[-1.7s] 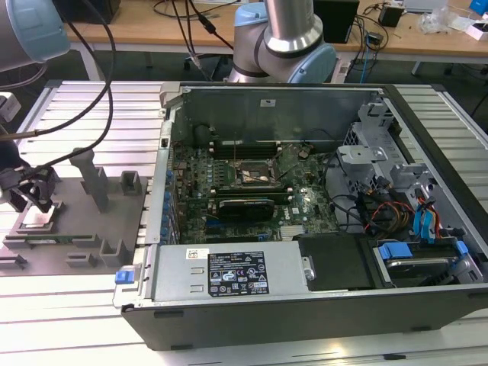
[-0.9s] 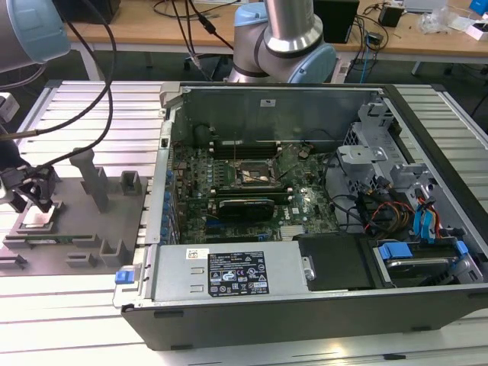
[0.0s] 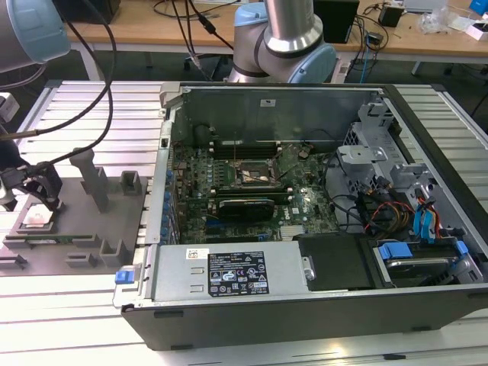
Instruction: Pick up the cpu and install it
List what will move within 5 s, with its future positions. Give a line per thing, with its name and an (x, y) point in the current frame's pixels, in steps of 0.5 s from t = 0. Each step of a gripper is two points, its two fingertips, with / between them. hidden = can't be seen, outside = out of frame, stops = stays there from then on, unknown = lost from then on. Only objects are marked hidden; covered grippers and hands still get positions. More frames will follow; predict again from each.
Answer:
gripper: (60, 222)/(23, 223) (62, 224)/(25, 225) (64, 226)/(27, 228) (66, 229)/(30, 231) (65, 229)/(29, 231) (62, 230)/(35, 231) (61, 230)/(36, 231) (61, 230)/(36, 231) (60, 228)/(34, 230) (59, 228)/(34, 229) (56, 224)/(30, 225)

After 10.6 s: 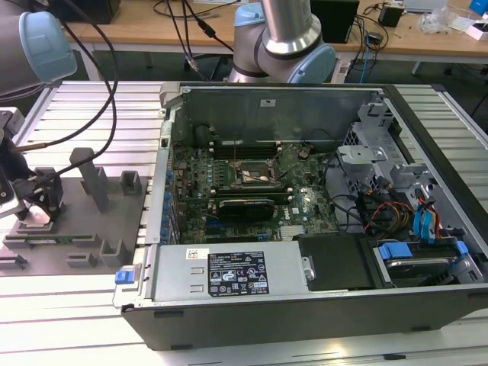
square silver CPU chip: (38, 216) (37, 214) (36, 213) (34, 211) (33, 209) (31, 207) (27, 204) (22, 199) (16, 194) (11, 189) (6, 182)
gripper: (62, 229)/(33, 231) (61, 229)/(35, 231) (58, 227)/(33, 228) (57, 225)/(31, 226) (56, 225)/(31, 225) (55, 223)/(29, 223) (51, 218)/(25, 219) (47, 213)/(20, 213) (44, 209)/(17, 209) (41, 204)/(13, 204) (36, 198)/(7, 198)

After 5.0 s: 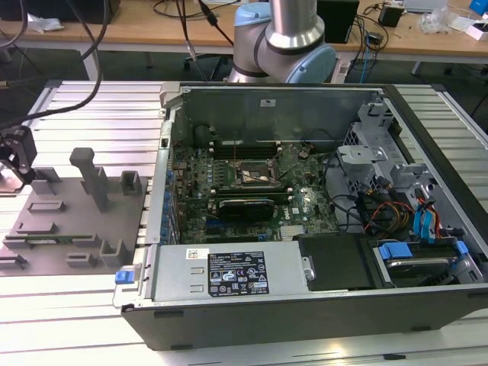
square silver CPU chip: (6, 182) (3, 175) (2, 171) hidden hidden hidden hidden hidden hidden hidden hidden
gripper: (36, 198)/(7, 198) (31, 191)/(1, 191) (27, 186)/outside (21, 179)/outside (16, 172)/outside (11, 165)/outside (6, 158)/outside (1, 151)/outside outside outside outside

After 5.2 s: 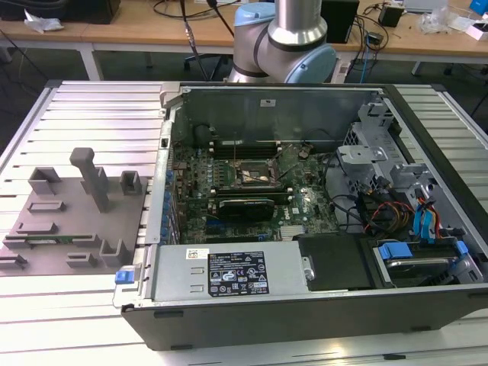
gripper: outside outside outside outside (4, 134)/outside (10, 134)/outside (17, 133)/outside (24, 133)/outside (32, 133)/outside (38, 133)/(3, 133) (46, 133)/(10, 133)

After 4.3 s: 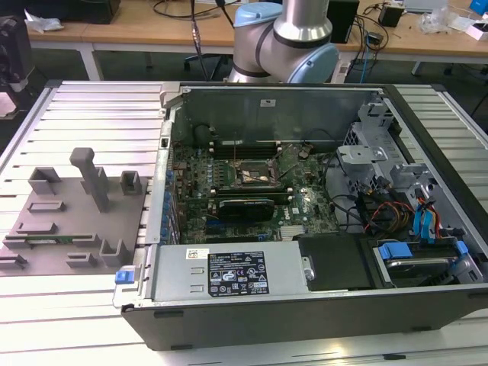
square silver CPU chip: (2, 105) (7, 106) (14, 106) (24, 106) (33, 106) (43, 105) (59, 105) (76, 105) (91, 105) (104, 105) (116, 105)
gripper: (35, 133)/outside (42, 133)/(6, 133) (49, 133)/(14, 132) (57, 132)/(22, 132) (69, 132)/(34, 132) (80, 132)/(45, 132) (91, 131)/(56, 131) (107, 131)/(72, 131) (121, 130)/(87, 130) (133, 130)/(99, 130) (144, 130)/(110, 130)

